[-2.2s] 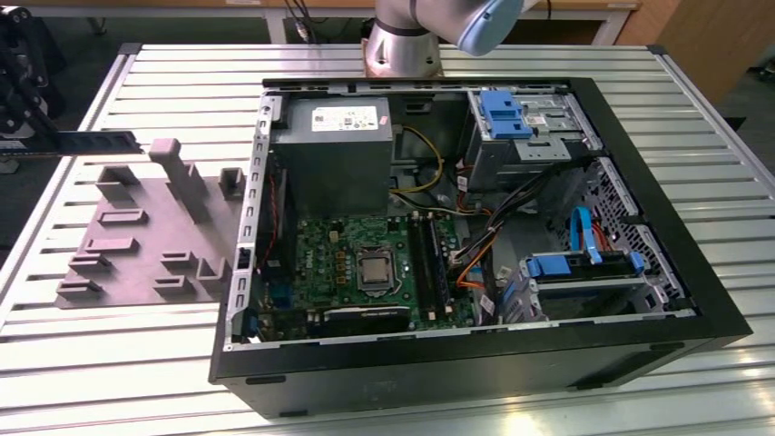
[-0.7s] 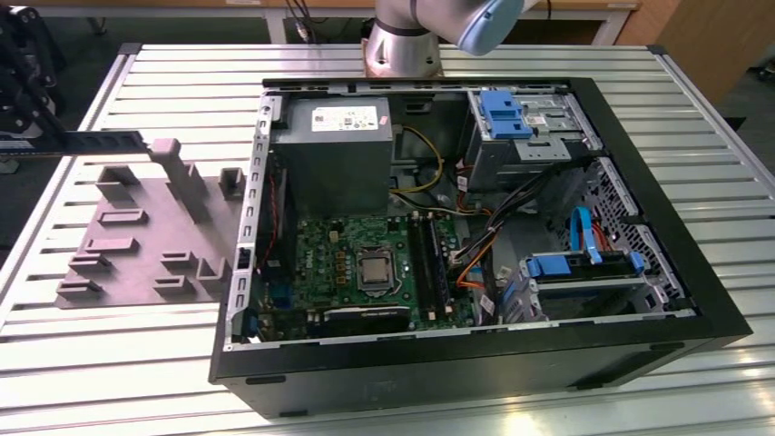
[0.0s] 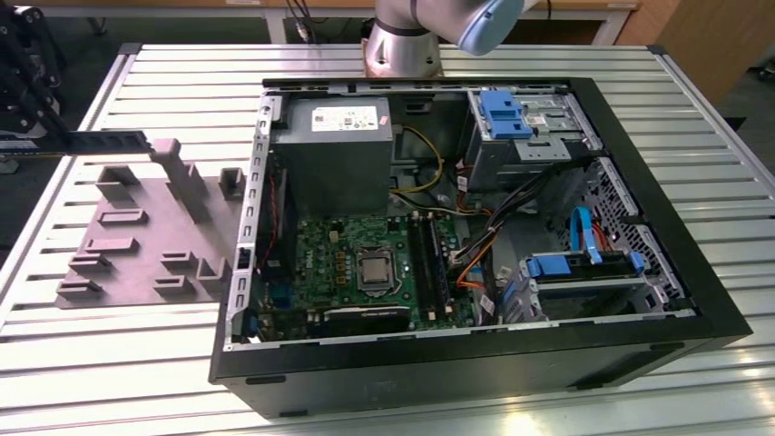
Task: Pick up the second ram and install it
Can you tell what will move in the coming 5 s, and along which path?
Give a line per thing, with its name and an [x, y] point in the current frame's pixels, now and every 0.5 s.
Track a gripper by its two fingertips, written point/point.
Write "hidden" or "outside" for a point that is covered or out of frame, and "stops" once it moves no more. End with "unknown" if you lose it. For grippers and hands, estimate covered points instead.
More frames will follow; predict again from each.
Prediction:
blue RAM stick: [67, 143] [70, 143] [74, 143] [80, 143] [85, 143] [91, 142] [97, 142] [103, 142] [110, 142] [116, 142] [122, 142]
gripper: [70, 157]/[68, 160] [73, 157]/[71, 160] [77, 157]/[76, 160] [84, 157]/[82, 160] [90, 156]/[88, 159] [95, 156]/[93, 159] [100, 156]/[99, 159] [105, 156]/[104, 159] [110, 156]/[109, 159] [116, 155]/[115, 159] [122, 155]/[121, 158]

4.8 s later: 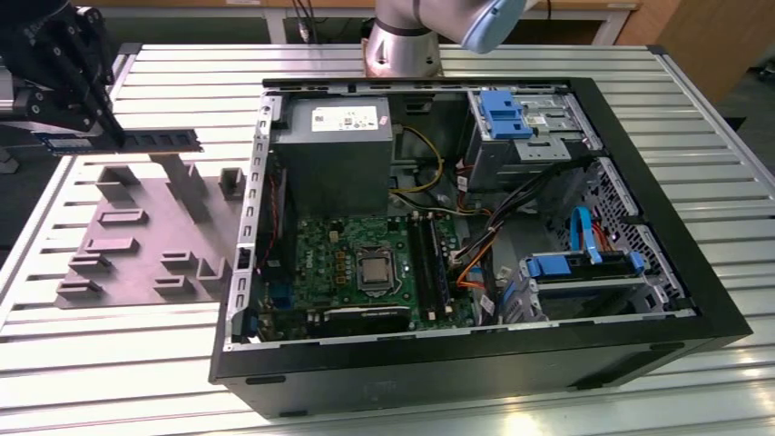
blue RAM stick: [120, 142] [126, 141] [132, 141] [138, 141] [144, 140] [151, 140] [157, 140] [163, 140] [170, 140] [176, 139] [182, 139]
gripper: [120, 155]/[119, 158] [126, 155]/[125, 158] [133, 155]/[132, 158] [139, 155]/[137, 158] [145, 155]/[144, 158] [151, 154]/[150, 158] [157, 154]/[156, 157] [163, 154]/[162, 157] [169, 154]/[168, 157] [175, 154]/[174, 157] [181, 153]/[180, 157]

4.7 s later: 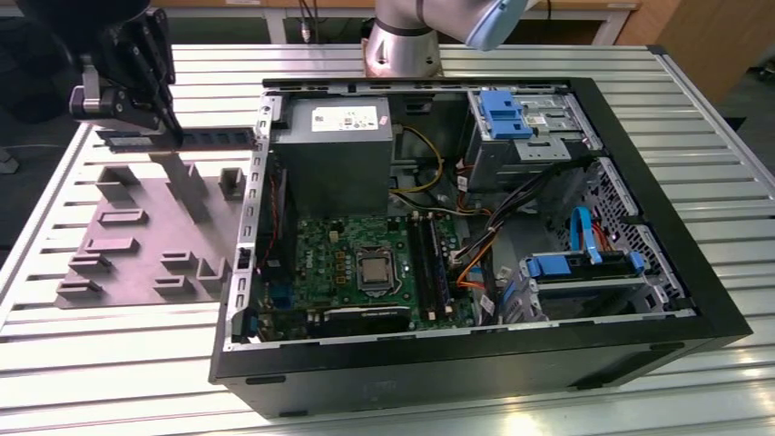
blue RAM stick: [178, 139] [185, 139] [191, 139] [197, 139] [204, 139] [211, 139] [217, 139] [223, 138] [230, 138] [237, 138] [244, 138]
gripper: [177, 154]/[176, 157] [183, 153]/[182, 157] [189, 153]/[188, 156] [195, 153]/[194, 156] [202, 153]/[201, 156] [208, 153]/[207, 156] [214, 152]/[213, 156] [220, 152]/[220, 155] [227, 152]/[226, 155] [233, 152]/[233, 155] [240, 152]/[239, 155]

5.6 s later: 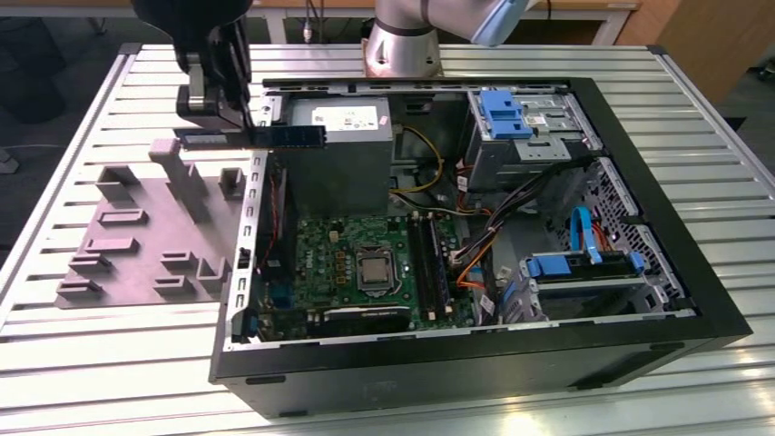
blue RAM stick: [252, 138] [258, 138] [264, 138] [270, 138] [276, 137] [280, 137] [285, 137] [291, 137] [296, 137] [302, 137] [307, 137]
gripper: [248, 151]/[247, 154] [254, 151]/[254, 154] [260, 151]/[260, 154] [266, 151]/[265, 154] [270, 151]/[270, 154] [275, 151]/[275, 154] [280, 150]/[280, 153] [285, 150]/[285, 153] [290, 150]/[290, 153] [295, 150]/[295, 153] [300, 150]/[300, 153]

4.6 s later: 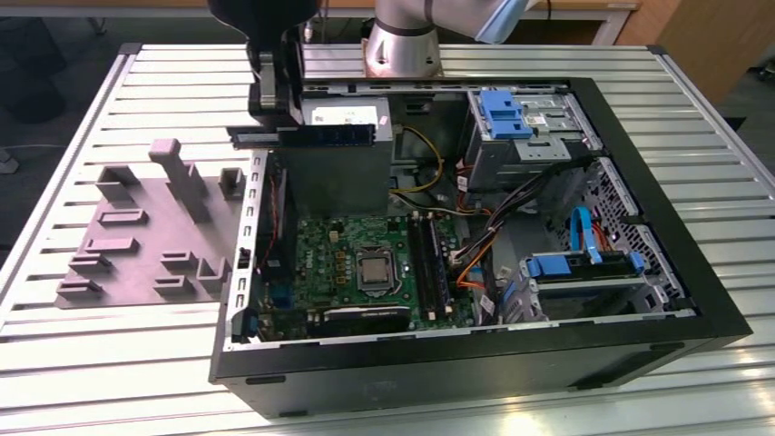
blue RAM stick: [303, 137] [308, 137] [313, 136] [318, 136] [324, 136] [329, 136] [334, 136] [339, 136] [347, 136] [356, 135] [370, 135]
gripper: [296, 150]/[296, 153] [302, 150]/[301, 153] [307, 150]/[307, 152] [312, 149]/[312, 152] [317, 149]/[317, 152] [322, 149]/[322, 152] [327, 149]/[327, 152] [332, 149]/[332, 152] [338, 149]/[338, 152] [347, 148]/[347, 151] [361, 148]/[361, 151]

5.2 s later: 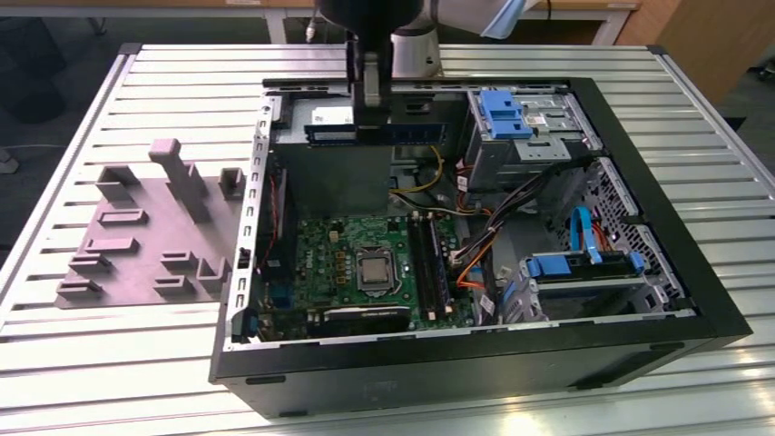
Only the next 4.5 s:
blue RAM stick: [375, 134] [385, 134] [396, 134] [406, 134] stops
gripper: [367, 148]/[367, 151] [381, 147]/[381, 150] [392, 147]/[392, 150] [397, 147]/[398, 150] stops

